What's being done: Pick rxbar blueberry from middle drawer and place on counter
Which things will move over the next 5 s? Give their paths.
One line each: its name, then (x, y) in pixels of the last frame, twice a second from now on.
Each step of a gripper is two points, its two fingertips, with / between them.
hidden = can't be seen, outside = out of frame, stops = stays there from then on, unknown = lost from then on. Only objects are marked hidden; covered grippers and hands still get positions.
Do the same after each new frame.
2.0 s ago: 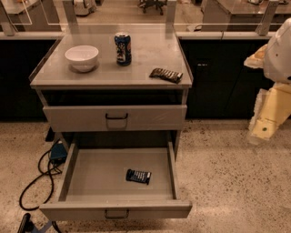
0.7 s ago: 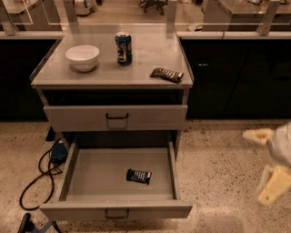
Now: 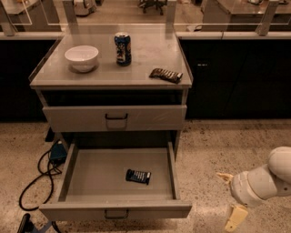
robot gripper: (217, 174)/(228, 229) (220, 172)/(227, 227) (211, 166)/(215, 222) (201, 155)/(201, 212) (196, 145)/(195, 200) (190, 136)/(187, 189) (180, 132)/(176, 182) (162, 136)/(160, 181) (147, 143)/(148, 186) (147, 144)/(148, 185) (147, 146)/(148, 185)

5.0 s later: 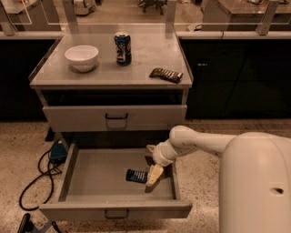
blue RXBAR blueberry bar: (138, 177) (138, 177) (138, 177) (138, 177) (138, 177) (138, 177) (138, 177) (138, 176) (138, 176) (142, 171) (142, 160)
robot gripper: (147, 146)/(148, 185) (148, 150)/(147, 187) (148, 151)/(146, 188) (143, 154)/(141, 190) (140, 156)/(137, 193) (139, 156)/(137, 192) (140, 157)/(138, 193) (138, 161)/(137, 187) (136, 164)/(135, 181) (139, 161)/(138, 175) (140, 152)/(138, 166)

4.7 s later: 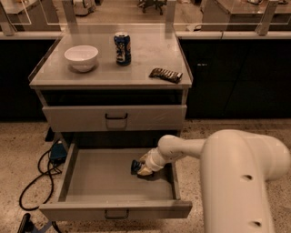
blue RXBAR blueberry bar: (143, 169) (141, 156) (138, 147) (133, 139) (128, 131) (133, 102) (138, 74) (141, 55) (140, 59) (137, 65) (136, 67)
robot gripper: (140, 160)/(138, 173) (139, 148)/(138, 163) (136, 139)/(134, 155) (131, 130)/(129, 147) (126, 122)/(124, 139) (129, 93)/(128, 111) (133, 65)/(133, 83) (137, 46)/(137, 63) (137, 50)/(136, 66) (135, 56)/(134, 70) (135, 58)/(133, 72)

